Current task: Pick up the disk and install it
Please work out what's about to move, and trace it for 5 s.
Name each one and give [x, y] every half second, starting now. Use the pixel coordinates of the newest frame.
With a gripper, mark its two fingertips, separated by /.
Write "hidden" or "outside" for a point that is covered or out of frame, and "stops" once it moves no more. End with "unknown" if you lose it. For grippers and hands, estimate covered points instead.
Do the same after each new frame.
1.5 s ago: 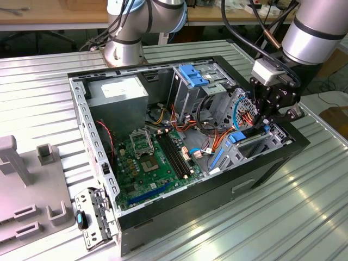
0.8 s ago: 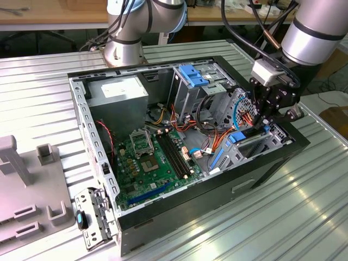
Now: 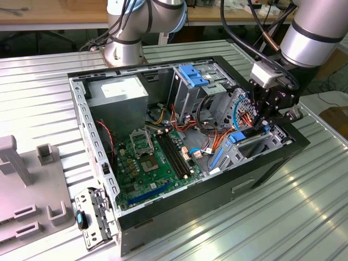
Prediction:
gripper: [258, 123]/[260, 125] [258, 123]/[260, 125] [257, 122]/[261, 126] [259, 118]/[263, 123] [260, 119]/[263, 122] [261, 120]/[262, 120] [262, 120]/[262, 120] [262, 120]/[262, 120] [262, 120]/[262, 120] [264, 116]/[265, 116] [265, 113]/[266, 114]

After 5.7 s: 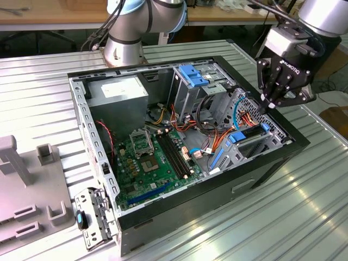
gripper: [264, 110]/[264, 110] [261, 105]/[261, 105] [255, 97]/[256, 97] [251, 91]/[251, 91] [251, 90]/[251, 90] [249, 89]/[254, 93] [247, 87]/[254, 92] [247, 87]/[254, 92] [247, 89]/[254, 94] [251, 93]/[258, 97] [253, 94]/[260, 98]

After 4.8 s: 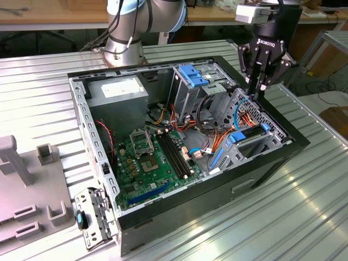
gripper: [252, 94]/[260, 98] [257, 97]/[259, 98] [259, 99]/[259, 99] [259, 100]/[259, 100] [259, 100]/[259, 100] [259, 99]/[259, 100] [255, 98]/[263, 101] [255, 98]/[263, 101] [255, 99]/[262, 102] [255, 101]/[261, 104] [256, 102]/[259, 103]

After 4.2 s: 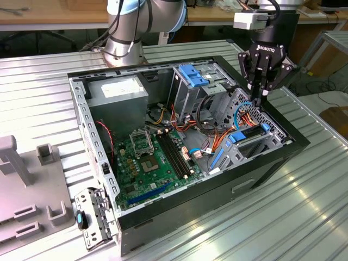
gripper: [255, 100]/[262, 103] [256, 102]/[259, 103] [257, 103]/[259, 104] [258, 105]/[260, 106] [256, 105]/[258, 107] [251, 103]/[253, 104] [252, 104]/[254, 106] [255, 107]/[257, 109] [255, 109]/[257, 111] [260, 114]/[262, 116] [260, 115]/[262, 117]

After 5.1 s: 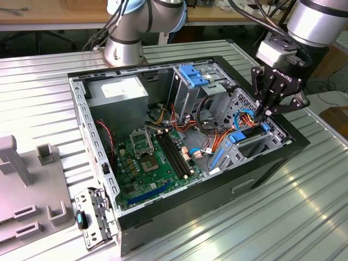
gripper: [260, 115]/[262, 117] [258, 116]/[260, 118] [258, 117]/[260, 119] [255, 118]/[257, 120] [254, 118]/[256, 120] [254, 118]/[256, 120] [254, 122]/[256, 124] [254, 123]/[255, 125] stops

